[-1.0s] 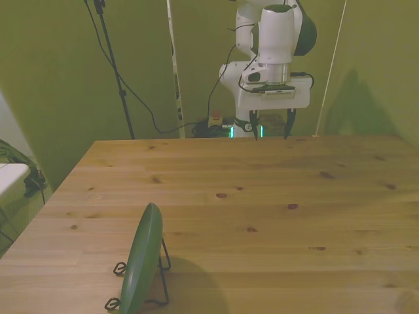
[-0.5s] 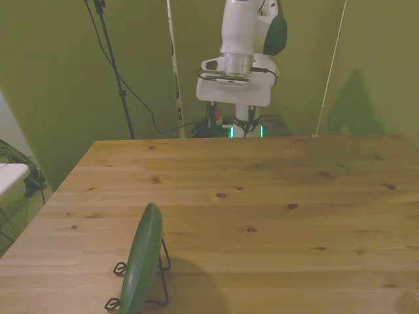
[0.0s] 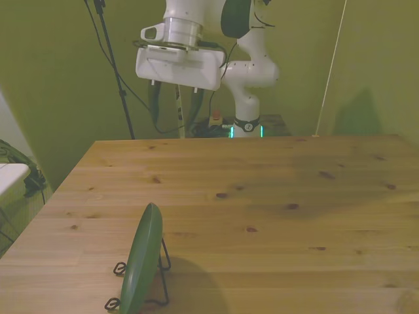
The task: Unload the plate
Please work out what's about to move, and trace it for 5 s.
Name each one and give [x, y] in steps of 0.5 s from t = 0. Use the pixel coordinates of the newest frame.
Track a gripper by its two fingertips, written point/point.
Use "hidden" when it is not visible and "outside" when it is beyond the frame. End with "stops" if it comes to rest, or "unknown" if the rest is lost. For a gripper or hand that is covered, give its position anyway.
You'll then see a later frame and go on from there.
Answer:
green plate: [142, 260] [142, 260] [142, 260] [142, 260] [142, 260] [142, 260] [142, 260] [139, 257] [134, 242] [164, 207] [194, 172]
black wire plate stand: [141, 276] [141, 276] [141, 276] [141, 276] [141, 276] [141, 276] [141, 276] [141, 275] [137, 269] stops
gripper: [155, 121]/[185, 128] [132, 130]/[163, 138] [100, 146]/[133, 149] [109, 175]/[143, 168] [131, 208]/[170, 198] [138, 221]/[176, 211] [146, 222]/[177, 214] [151, 221]/[169, 216] [156, 217]/[157, 217] [150, 177]/[150, 177] [211, 97]/[211, 97]

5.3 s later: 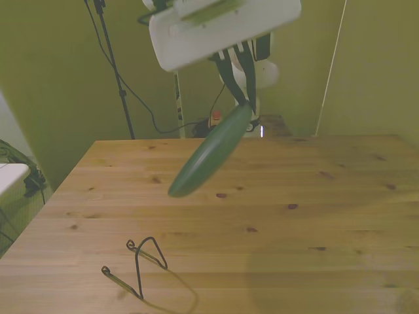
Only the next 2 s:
green plate: [211, 151] [236, 213] [268, 215] [275, 229] [282, 242]
gripper: [251, 112]/[251, 112] [275, 184]/[275, 184] [303, 185]/[303, 185] [324, 211]/[324, 211] [339, 231]/[339, 231]

